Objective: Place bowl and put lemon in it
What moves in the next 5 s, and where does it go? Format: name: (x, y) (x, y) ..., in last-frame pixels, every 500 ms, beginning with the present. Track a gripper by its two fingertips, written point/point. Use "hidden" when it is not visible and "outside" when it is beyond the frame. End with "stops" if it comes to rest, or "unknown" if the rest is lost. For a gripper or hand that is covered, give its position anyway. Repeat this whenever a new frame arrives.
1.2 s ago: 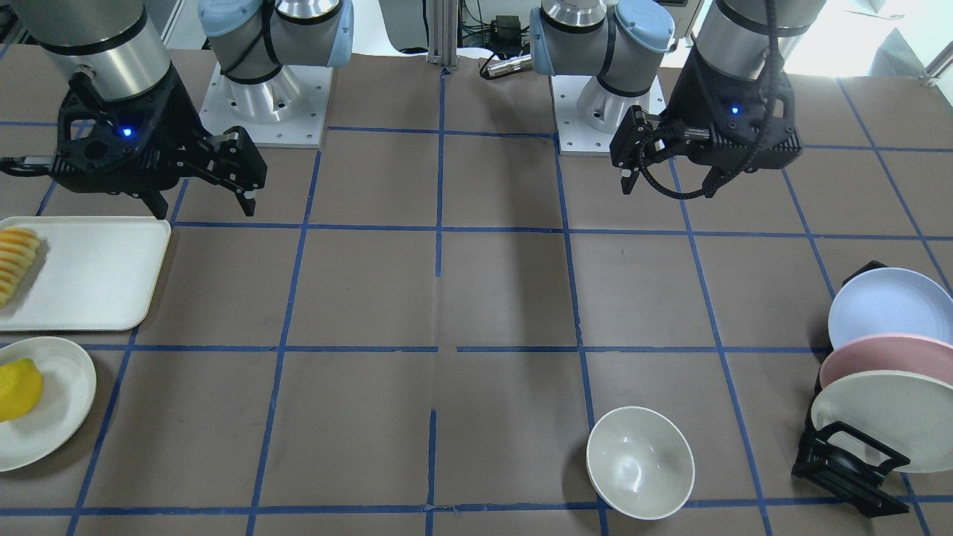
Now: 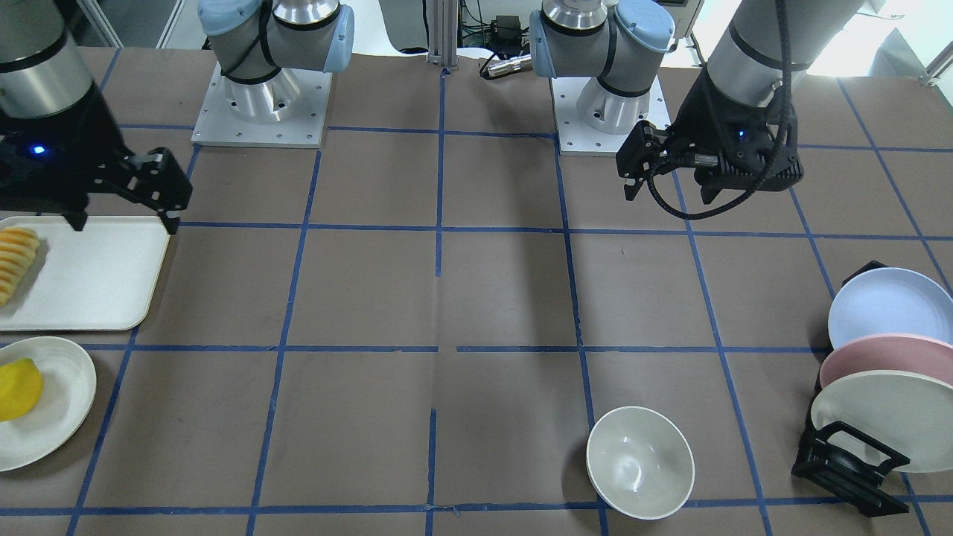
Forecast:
white bowl: (640, 463) (640, 463) (640, 463) (640, 463) (631, 457) (573, 418) (481, 355) (448, 339) (446, 346) stops
yellow lemon: (15, 390) (15, 390) (15, 390) (15, 390) (10, 392) (35, 382) (83, 364) (164, 355) (262, 351) (336, 340) (390, 341)
robot's left gripper: (699, 204)/(629, 201) (719, 355)/(650, 349) (741, 467)/(680, 463) (705, 467)/(653, 464) (677, 463)/(663, 462) (636, 434)/(636, 434) (505, 359)/(505, 359) (487, 336)/(487, 336) (485, 350)/(485, 350) (533, 342)/(493, 341) (608, 287)/(543, 280)
robot's right gripper: (171, 232)/(86, 230) (46, 309)/outside (30, 378)/outside (48, 388)/outside (45, 391)/(5, 395) (45, 384)/(3, 387) (115, 352)/(72, 354) (205, 349)/(162, 352) (303, 343)/(261, 342) (360, 330)/(320, 329) (437, 324)/(399, 326)

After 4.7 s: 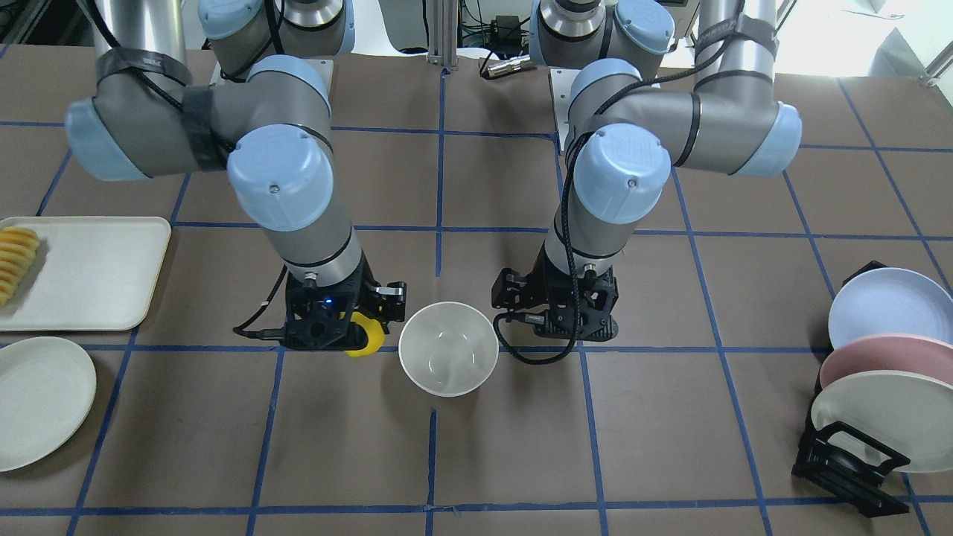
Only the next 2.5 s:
yellow lemon: (360, 335) (408, 345) (453, 354) stops
robot's left gripper: (568, 323)/(509, 319) (631, 267)/(565, 260) (665, 236)/(598, 230) (673, 227)/(605, 224) (688, 219)/(618, 218) (687, 218)/(616, 217)
robot's right gripper: (386, 326)/(346, 326) (463, 331)/(426, 333) (473, 342)/(433, 342) (447, 328)/(388, 328) (334, 244)/(263, 244) (292, 206)/(219, 206)

